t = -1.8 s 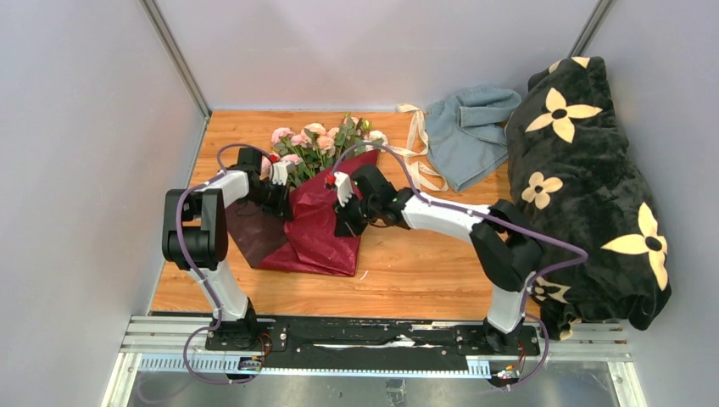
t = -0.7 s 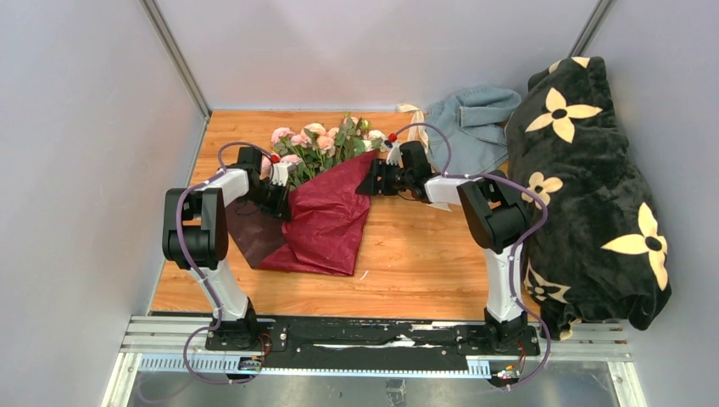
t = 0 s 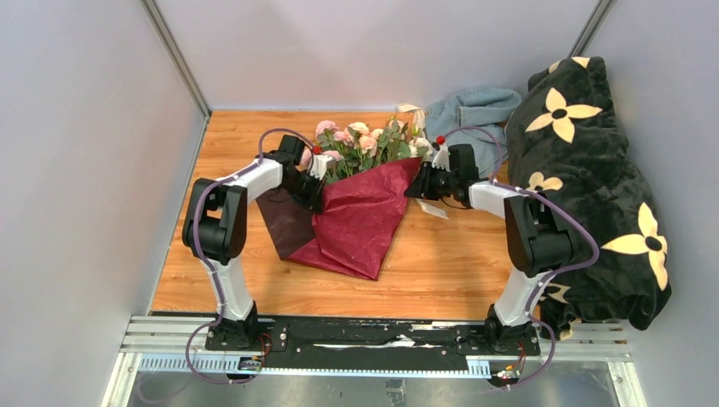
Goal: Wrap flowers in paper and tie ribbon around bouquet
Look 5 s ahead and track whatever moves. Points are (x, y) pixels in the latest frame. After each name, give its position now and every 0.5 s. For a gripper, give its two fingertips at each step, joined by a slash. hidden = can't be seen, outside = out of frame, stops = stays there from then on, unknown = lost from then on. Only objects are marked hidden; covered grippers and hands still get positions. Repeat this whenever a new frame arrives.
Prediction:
dark red wrapping paper: (340, 218) (340, 218) (340, 218) (340, 218) (340, 218) (340, 218) (341, 218) (342, 218) (346, 218) (355, 218) (364, 218)
robot's left gripper: (321, 212)/(321, 212) (320, 216)/(320, 216) (304, 202)/(318, 210) (323, 252)/(324, 254) (311, 266)/(311, 268) (262, 249)/(265, 261) (241, 199)/(268, 202) (277, 198)/(293, 197) (298, 201)/(298, 201) (328, 197)/(328, 197) (356, 188)/(356, 188)
robot's right gripper: (404, 194)/(409, 194) (356, 216)/(356, 216) (346, 251)/(346, 251) (345, 251)/(345, 251) stops

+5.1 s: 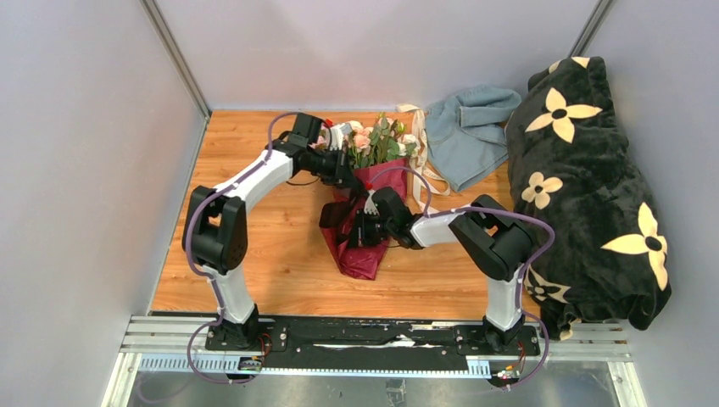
robot's left gripper: (359, 188)/(359, 188) (371, 205)/(371, 205) (368, 203)/(368, 203) (380, 198)/(380, 198) (377, 203)/(377, 203) (376, 204)/(376, 204) (375, 204)/(375, 204) (367, 157)/(382, 164) (352, 198)/(354, 201) (357, 249)/(358, 255) (356, 255)/(356, 265)
robot's right gripper: (343, 246)/(343, 246) (358, 233)/(358, 233) (394, 214)/(407, 217) (377, 217)/(377, 217) (389, 207)/(392, 208) (371, 212)/(387, 209) (357, 227)/(363, 226) (374, 253)/(374, 253) (375, 254)/(375, 254) (376, 255)/(376, 255) (397, 230)/(405, 231)

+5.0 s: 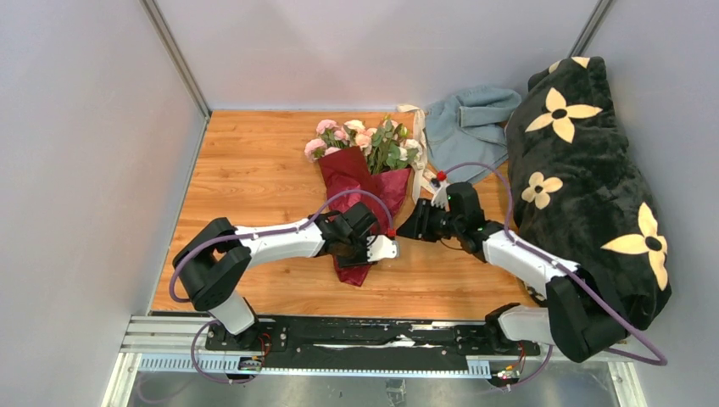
pink flower bunch: (364, 151) (359, 151) (358, 150) (358, 150) (359, 149) (361, 149) (362, 148) (361, 150) (358, 152) (355, 155) (338, 170)
dark red wrapping paper: (361, 209) (361, 209) (361, 208) (362, 207) (363, 206) (365, 208) (366, 209) (364, 210) (360, 213) (358, 218) (361, 233)
robot's left gripper: (355, 255)/(356, 264) (358, 255)/(357, 265) (358, 255)/(357, 266) (357, 253)/(356, 264) (358, 254)/(356, 265) (359, 256)/(356, 268) (359, 256)/(356, 268) (360, 265)/(356, 279) (358, 255)/(357, 261) (352, 269)/(351, 276) (355, 232)/(355, 250)
robot's right gripper: (396, 232)/(404, 234) (374, 180)/(386, 176) (367, 178)/(378, 175) (367, 174)/(381, 169) (384, 168)/(384, 168) (399, 178)/(402, 178) (406, 162)/(414, 160) (380, 210)/(382, 209) stops

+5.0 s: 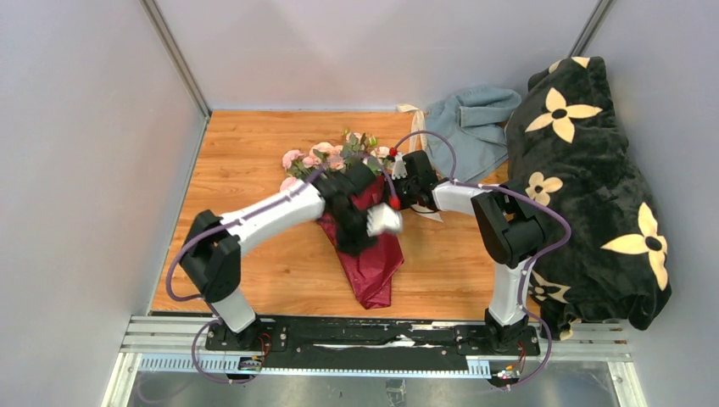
robot's left gripper: (359, 241)/(357, 258) (316, 183)/(321, 197) (325, 198)/(325, 198) (327, 200)/(327, 200) (325, 198)/(325, 198) (314, 182)/(318, 196) (310, 195)/(312, 206) (313, 185)/(314, 190) (307, 154)/(313, 168) (378, 235)/(379, 246) (381, 247)/(380, 260)
robot's right gripper: (379, 207)/(381, 207) (379, 211)/(381, 211) (380, 211)/(385, 209) (391, 254)/(409, 251) (392, 268)/(392, 268) (398, 276)/(398, 276) (399, 277)/(399, 277) (396, 273)/(396, 273) (395, 275)/(396, 275) (406, 268)/(412, 269) (440, 207)/(448, 209)

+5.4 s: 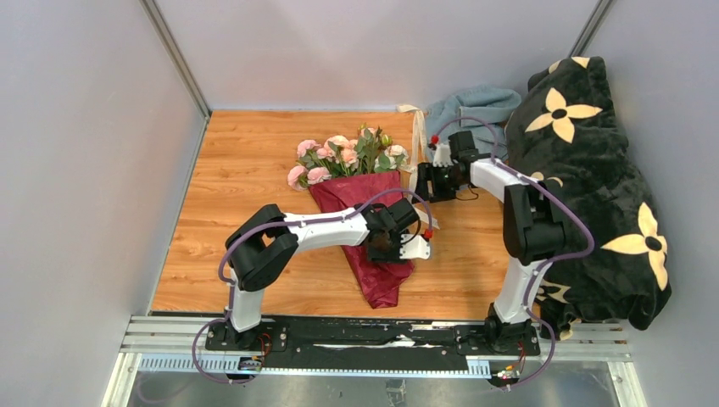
pink flower bunch: (348, 164) (348, 164) (348, 166) (348, 167) (348, 168) (346, 168) (341, 158) (338, 154) (338, 149) (344, 143) (348, 144)
dark red wrapping paper: (367, 230) (367, 231) (360, 234) (359, 238) (359, 238) (358, 237) (353, 224) (352, 218) (358, 207) (368, 196) (366, 205)
cream ribbon: (419, 165) (420, 175) (420, 187) (420, 189) (420, 189) (420, 189) (420, 189) (420, 189) (411, 207) (399, 234) (374, 240)
robot's left gripper: (381, 247)/(380, 260) (380, 247)/(378, 260) (374, 248)/(372, 265) (371, 250)/(368, 267) (371, 251)/(368, 269) (374, 250)/(371, 268) (434, 240)/(427, 264) (430, 258)/(425, 271) (376, 303)/(376, 303) (289, 288)/(289, 289) (262, 238)/(262, 238)
robot's right gripper: (413, 201)/(429, 201) (418, 233)/(418, 233) (412, 242)/(426, 243) (387, 228)/(400, 231) (385, 218)/(400, 223) (379, 234)/(379, 234) (374, 214)/(374, 214) (375, 214)/(375, 214) (377, 204)/(377, 204) (380, 186)/(380, 186) (378, 184)/(378, 184)

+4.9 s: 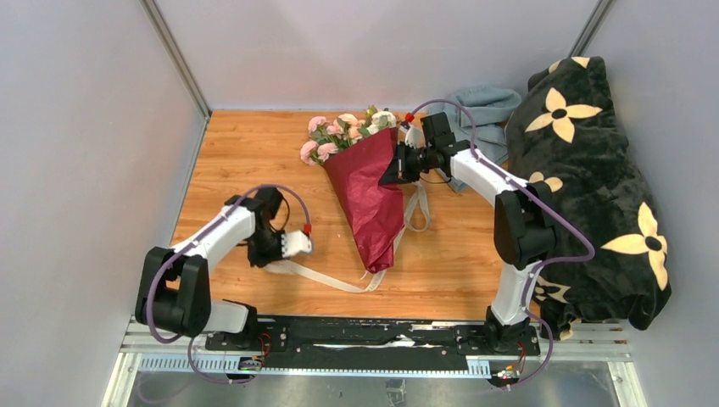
pink flower bunch: (347, 142) (350, 155) (351, 158) (352, 160) (352, 159) (353, 156) (354, 153) (352, 153) stops
dark red wrapping paper: (368, 196) (356, 238) (353, 244) (351, 250) (355, 248) (352, 241) (353, 235) (358, 233) stops
cream ribbon: (382, 245) (345, 221) (343, 228) (341, 235) (340, 233) (335, 230) stops
robot's left gripper: (262, 266)/(262, 266) (281, 191)/(281, 191) (331, 197)/(331, 197) (349, 240)/(349, 240) (342, 229)/(343, 229) (324, 222)/(325, 223) (326, 208)/(327, 209) (326, 213)/(327, 214) stops
robot's right gripper: (379, 183)/(379, 183) (368, 224)/(368, 224) (363, 241)/(363, 241) (370, 232)/(377, 231) (382, 231)/(399, 230) (375, 218)/(379, 218) (385, 211)/(396, 210) (369, 158)/(387, 157) (360, 167)/(362, 167) (363, 192)/(364, 192) (381, 182)/(396, 179)

